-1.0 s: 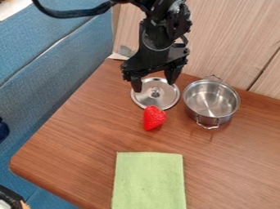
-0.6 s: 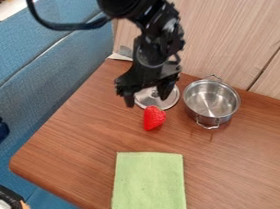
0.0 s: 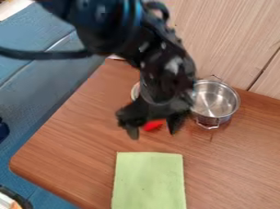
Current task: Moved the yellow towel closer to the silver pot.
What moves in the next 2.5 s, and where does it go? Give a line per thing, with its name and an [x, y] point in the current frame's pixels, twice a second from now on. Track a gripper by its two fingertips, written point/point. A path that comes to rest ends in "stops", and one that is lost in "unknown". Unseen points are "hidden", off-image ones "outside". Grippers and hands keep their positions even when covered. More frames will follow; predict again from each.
yellow-green towel: [149, 183] [149, 181] [147, 172] [141, 159] [113, 130] [101, 116]
red strawberry: [154, 118] [154, 118] [154, 118] [149, 114] [123, 93] [112, 83]
black robot gripper: [135, 139]/[173, 134] [135, 172]/[173, 172] [128, 169]/[164, 168] [118, 162]/[151, 158] [94, 136]/[123, 128] [83, 124]/[110, 114]

